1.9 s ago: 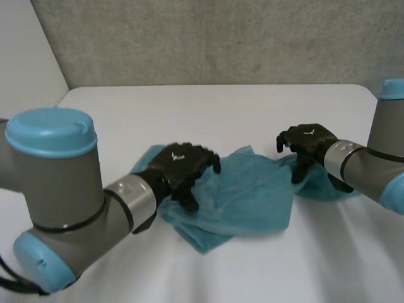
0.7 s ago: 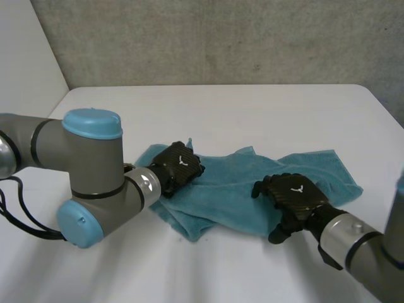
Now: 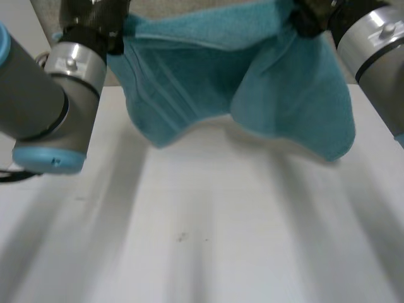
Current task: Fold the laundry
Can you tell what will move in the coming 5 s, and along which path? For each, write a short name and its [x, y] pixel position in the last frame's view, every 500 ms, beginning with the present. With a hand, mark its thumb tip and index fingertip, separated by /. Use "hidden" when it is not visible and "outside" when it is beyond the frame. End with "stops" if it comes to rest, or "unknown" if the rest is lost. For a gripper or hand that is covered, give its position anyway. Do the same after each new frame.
teal towel: [234, 76] [208, 175] [220, 160] [221, 155] [222, 158] [222, 180] [224, 181] stops
left robot hand: [120, 48]/[128, 27] [146, 197]/[166, 147] [158, 231]/[181, 175] [173, 240]/[190, 184] [160, 195]/[166, 183] [138, 185]/[148, 165] [155, 250]/[177, 198] [152, 246]/[172, 198] [151, 237]/[168, 195] [151, 236]/[168, 196] [149, 245]/[166, 204]
right robot hand: [300, 30]/[291, 16] [278, 170]/[266, 157] [275, 114]/[266, 99] [265, 82]/[257, 64] [267, 83]/[260, 65] [285, 117]/[278, 104] [288, 121]/[281, 108] [285, 126]/[279, 112] stops

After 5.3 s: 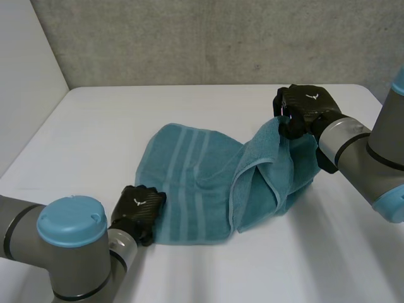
teal towel: [224, 182] [225, 179] [228, 182] [218, 127] [210, 74] [209, 154] [204, 181] [207, 164] [209, 149] [210, 145] [211, 142]
left robot hand: [148, 242]/[163, 205] [149, 223]/[159, 198] [130, 194]/[138, 176] [92, 109]/[98, 95] [61, 30]/[67, 9] [82, 101]/[88, 78] [86, 133]/[92, 113] [82, 110]/[87, 92] [80, 107]/[85, 90] [76, 130]/[81, 113] [73, 153]/[78, 137]
right robot hand: [282, 129]/[277, 116] [283, 129]/[278, 115] [304, 156]/[294, 145] [329, 116]/[316, 102] [349, 52]/[336, 33] [319, 129]/[303, 98] [319, 183]/[304, 144] [349, 132]/[339, 106] [354, 109]/[346, 89] [341, 146]/[333, 119] [328, 183]/[320, 149]

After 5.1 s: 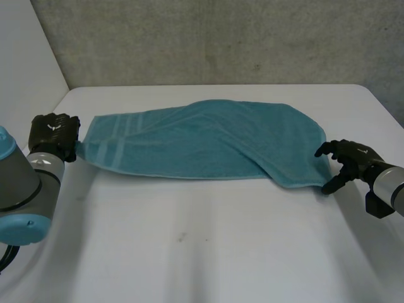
teal towel: [211, 141] [212, 152] [214, 165] [210, 109] [203, 62] [210, 162] [212, 177] [213, 163] [213, 160] [213, 160] [229, 160]
left robot hand: [73, 157]/[78, 141] [57, 176]/[64, 162] [47, 193]/[57, 178] [55, 195]/[68, 178] outside [70, 178]/[77, 162] [56, 183]/[64, 167] [80, 153]/[87, 129] [84, 139]/[92, 93] [89, 152]/[97, 96] [94, 165]/[102, 110]
right robot hand: [325, 191]/[317, 155] [361, 183]/[352, 161] [386, 180]/[375, 168] [373, 191]/[358, 176] outside [357, 184]/[344, 170] [372, 192]/[356, 179] [339, 148]/[324, 122] [340, 144]/[327, 103] [351, 167]/[341, 136] [378, 174]/[373, 159]

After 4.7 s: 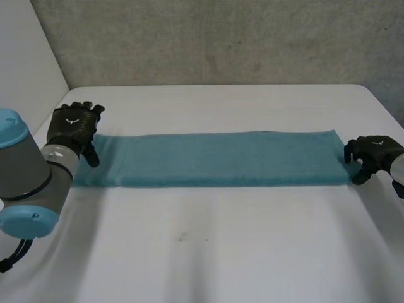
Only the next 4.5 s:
teal towel: [213, 160] [240, 161] [232, 164] [214, 168] [211, 168] [212, 168] [213, 168] [213, 168] [213, 170] [213, 172]
left robot hand: [95, 164]/[102, 109] [94, 165]/[101, 110] [89, 160]/[95, 102] [90, 156]/[97, 99] [105, 161]/[114, 103] [122, 166]/[135, 109] [139, 172]/[155, 114] [162, 147]/[176, 87] [189, 167]/[202, 112] [184, 200]/[194, 151]
right robot hand: [356, 181]/[347, 161] [393, 169]/[389, 157] [274, 122]/[263, 105] [185, 160]/[155, 127] [178, 169]/[146, 136] [189, 166]/[162, 137] [199, 162]/[177, 138] [234, 158]/[214, 109] [250, 166]/[240, 121] [245, 186]/[234, 146]

